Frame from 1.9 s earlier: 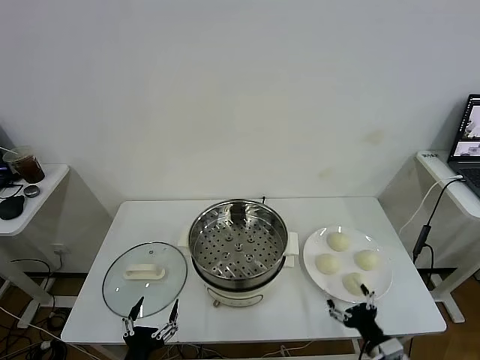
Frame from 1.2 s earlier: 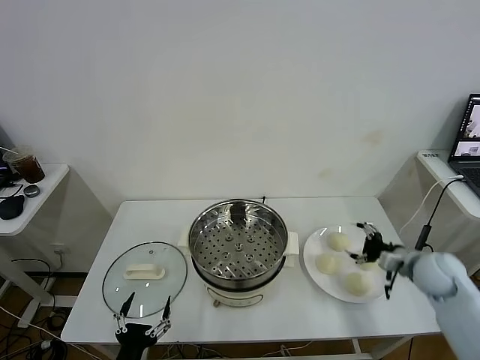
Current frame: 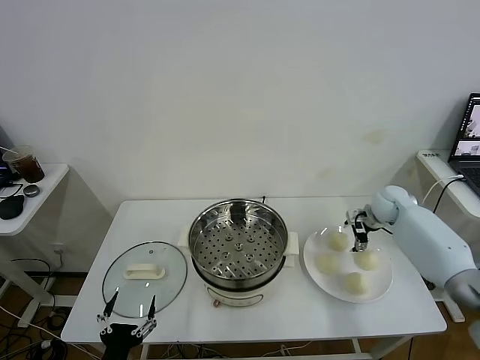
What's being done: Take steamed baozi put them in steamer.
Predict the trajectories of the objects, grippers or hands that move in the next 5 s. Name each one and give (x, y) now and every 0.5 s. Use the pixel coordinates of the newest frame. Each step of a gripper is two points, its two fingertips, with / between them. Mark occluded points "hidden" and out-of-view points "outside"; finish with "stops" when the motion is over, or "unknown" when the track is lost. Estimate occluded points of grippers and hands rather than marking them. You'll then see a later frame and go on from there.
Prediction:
white baozi: (338, 241) (338, 241) (338, 240) (339, 223) (302, 192) (261, 207) (242, 220) (237, 222) stops
robot's left gripper: (117, 292)/(153, 296) (117, 290)/(153, 294) (116, 289)/(153, 293) (120, 284)/(156, 289) (116, 279)/(152, 283) (112, 279)/(149, 283) (110, 276)/(147, 279) (108, 278)/(145, 280) stops
robot's right gripper: (343, 228)/(349, 251) (335, 231)/(339, 249) (337, 236)/(340, 247) (336, 216)/(340, 228) (289, 181)/(297, 193) (242, 213)/(256, 221) (233, 225)/(248, 229) (229, 222)/(247, 225) (222, 214)/(248, 223) (266, 194)/(285, 218) (331, 218)/(343, 244)

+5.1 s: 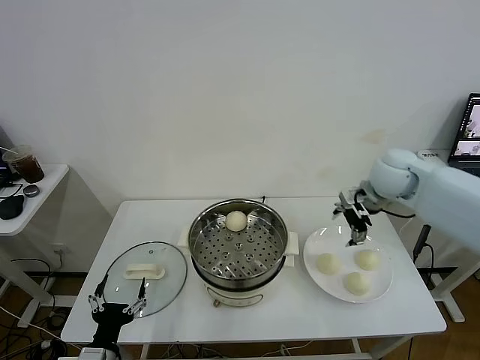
white baozi: (327, 263) (327, 263) (327, 263) (326, 262) (328, 251) (313, 225) (264, 208) (224, 227) (213, 237) stops
robot's right gripper: (337, 222)/(348, 248) (338, 243)/(348, 268) (327, 250)/(336, 273) (324, 253)/(330, 270) (328, 251)/(332, 262) (317, 202)/(320, 216) (255, 208)/(258, 222) (222, 227)/(224, 241) (213, 231)/(213, 247) (218, 218)/(220, 244) (286, 216)/(296, 243)

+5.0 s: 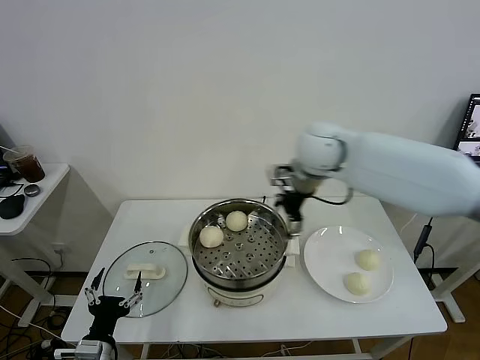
white baozi: (356, 283) (356, 283) (356, 283) (356, 283) (356, 276) (332, 254) (274, 235) (242, 242) (229, 260) stops
robot's left gripper: (104, 268)/(139, 272) (103, 271)/(138, 274) (98, 274)/(134, 277) (96, 275)/(132, 278) (96, 274)/(132, 277) (99, 269)/(135, 273) (96, 269)/(132, 272) (88, 271)/(125, 273) (87, 272)/(124, 274) (87, 272)/(124, 273) (90, 267)/(127, 270)
robot's right gripper: (286, 216)/(296, 243) (345, 241)/(358, 269) (359, 262)/(371, 289) (351, 270)/(360, 293) (352, 272)/(357, 286) (336, 225)/(341, 238) (261, 215)/(272, 227) (224, 248)/(239, 255) (220, 262)/(239, 265) (223, 243)/(253, 250) (283, 207)/(304, 230)

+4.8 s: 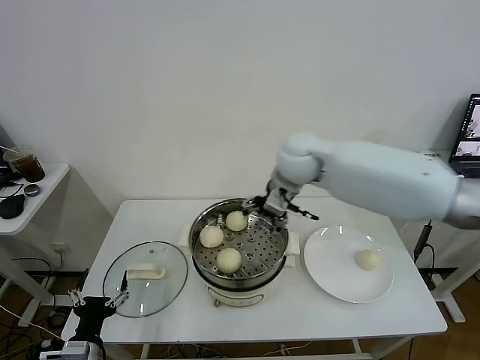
white baozi: (367, 259) (367, 259) (367, 259) (365, 251) (363, 242) (361, 234) (310, 229) (259, 223) (256, 233) stops
robot's right gripper: (250, 217)/(276, 234) (332, 212)/(346, 238) (370, 234)/(379, 259) (367, 245)/(375, 269) (365, 252)/(369, 267) (356, 225)/(360, 239) (297, 196)/(300, 210) (258, 221)/(261, 235) (255, 231)/(258, 246) (252, 221)/(256, 248) (258, 205)/(254, 234)

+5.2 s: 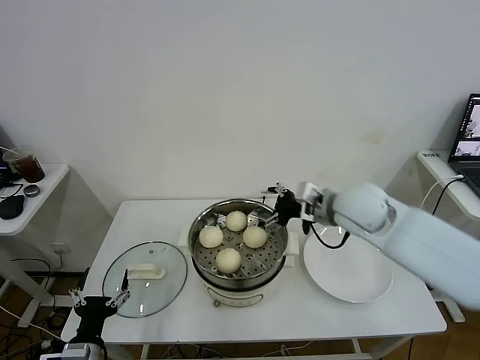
glass lid with white handle: (145, 279) (145, 279) (145, 279) (145, 279) (145, 279) (145, 279) (143, 278) (134, 275) (126, 257) (158, 240) (204, 234)
robot's left gripper: (88, 268)/(126, 270) (96, 265)/(133, 267) (83, 272)/(113, 283) (123, 272)/(130, 288) (138, 257)/(141, 272) (142, 250)/(144, 264) (140, 256)/(141, 261) (130, 252)/(131, 253) (114, 231)/(115, 234) (148, 209)/(149, 212) (201, 202)/(202, 204)
robot's right gripper: (261, 188)/(250, 217) (304, 182)/(278, 204) (384, 241)/(350, 248) (405, 265)/(370, 267) (403, 274)/(368, 275) (400, 277)/(365, 278) (393, 278)/(359, 280) (387, 279)/(354, 282) (374, 283)/(342, 288) (357, 284)/(326, 289) (343, 283)/(313, 290)

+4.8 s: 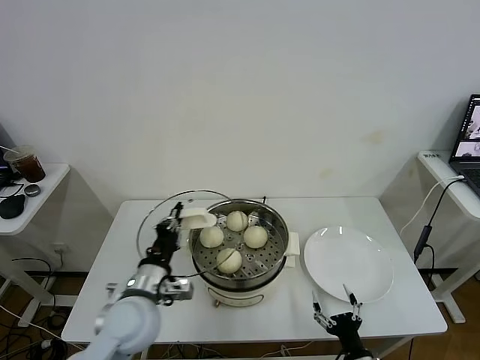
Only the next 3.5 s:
glass lid with white handle: (190, 233) (226, 235) (232, 236) (238, 238) stops
robot's left gripper: (182, 203)/(183, 206) (220, 205)/(220, 207) (232, 208)/(232, 211) (234, 210)/(235, 213) (235, 212)/(235, 216) (226, 217)/(237, 235) (157, 260)/(194, 270) (129, 314)/(165, 316)
robot's right gripper: (347, 284)/(317, 290) (341, 284)/(311, 290) (340, 283)/(310, 291) (338, 284)/(309, 292) (336, 285)/(307, 293) (337, 285)/(307, 293) (339, 287)/(310, 294) (340, 298)/(310, 305)

